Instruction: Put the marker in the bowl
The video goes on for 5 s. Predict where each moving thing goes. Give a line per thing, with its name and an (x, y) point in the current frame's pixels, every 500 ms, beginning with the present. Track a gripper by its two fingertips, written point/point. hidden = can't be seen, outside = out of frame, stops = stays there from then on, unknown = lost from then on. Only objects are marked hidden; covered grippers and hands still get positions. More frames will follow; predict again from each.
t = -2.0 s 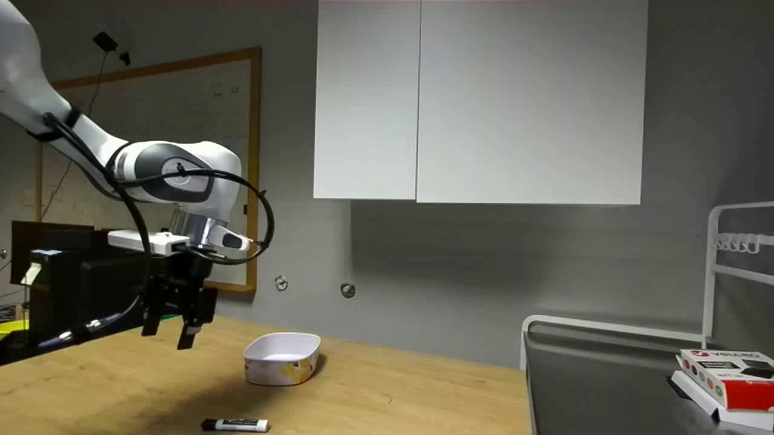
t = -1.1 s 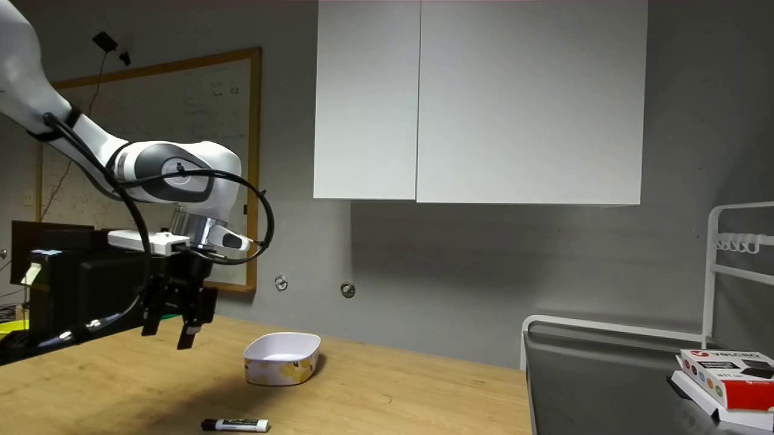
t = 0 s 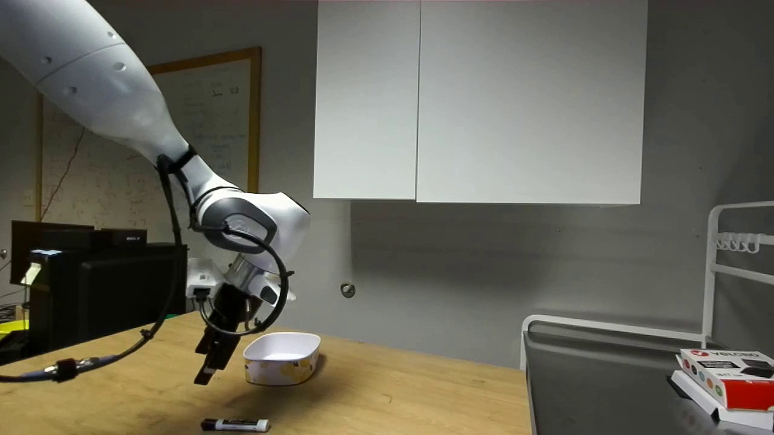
black and white marker: (236, 425) (236, 425) (236, 425) (236, 425) (236, 424) (241, 417) (239, 414) (245, 369) (305, 342) (324, 365) (343, 388)
gripper: (199, 384)/(199, 355) (229, 402)/(243, 375) (235, 427)/(260, 403) (234, 433)/(263, 413) (242, 432)/(263, 418) (250, 429)/(258, 424) (248, 425)/(256, 421) (260, 373)/(265, 369) (279, 320)/(283, 316) (283, 300)/(286, 297) (280, 308)/(283, 302)

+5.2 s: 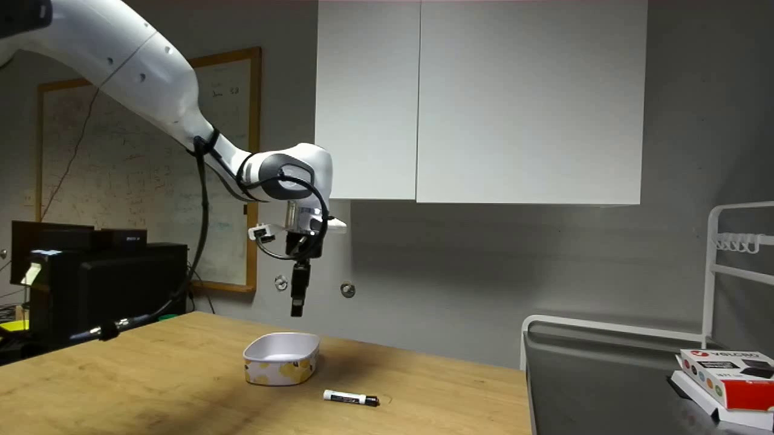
black and white marker: (351, 398) (353, 393) (353, 395) (353, 394) (353, 394) (352, 387) (339, 361) (322, 330) (305, 318) (293, 329) hidden
gripper: (296, 316)/(298, 306) (319, 351)/(323, 333) (324, 392)/(329, 375) (337, 402)/(341, 385) (347, 403)/(349, 394) (348, 396)/(349, 392) (345, 357)/(345, 354) (328, 316)/(328, 314) (301, 320)/(301, 318) (290, 336)/(290, 336) (286, 344)/(285, 343)

